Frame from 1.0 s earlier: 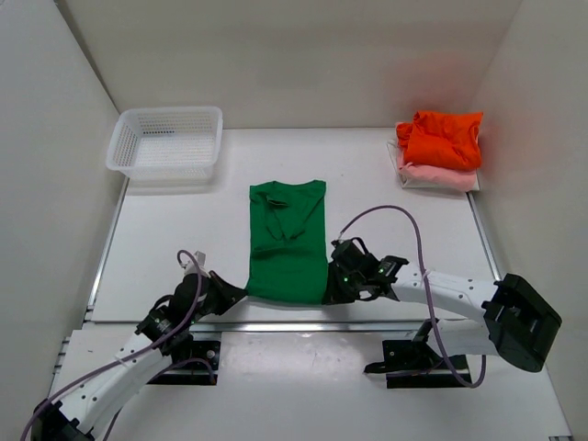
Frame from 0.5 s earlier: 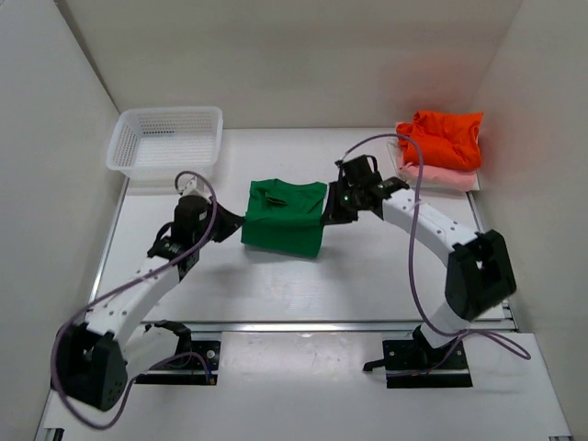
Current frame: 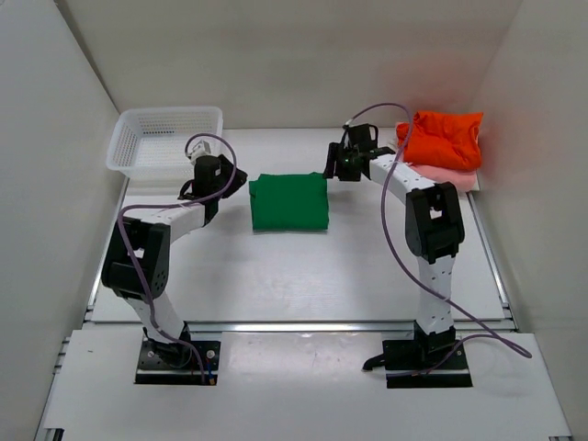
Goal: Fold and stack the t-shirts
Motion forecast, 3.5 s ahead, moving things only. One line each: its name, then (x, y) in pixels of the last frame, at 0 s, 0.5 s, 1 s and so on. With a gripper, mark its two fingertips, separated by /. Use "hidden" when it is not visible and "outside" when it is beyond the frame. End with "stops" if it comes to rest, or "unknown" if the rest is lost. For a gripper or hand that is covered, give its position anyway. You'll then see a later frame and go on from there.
green t-shirt: (289, 203) (287, 205) (292, 204) (331, 189) (380, 163) (440, 125) (444, 130) (448, 132)
robot's left gripper: (236, 180)/(247, 172) (261, 177)/(268, 172) (259, 197)/(263, 193) (250, 202)/(256, 196) (232, 194)/(238, 188) (227, 208)/(235, 202) (233, 227)/(244, 222) (244, 239)/(269, 237)
robot's right gripper: (323, 175)/(337, 177) (316, 186)/(339, 191) (283, 194)/(303, 198) (305, 199)/(307, 199) (388, 145)/(391, 144) (458, 113)/(461, 113) (450, 116)/(475, 113) (408, 120)/(446, 119)

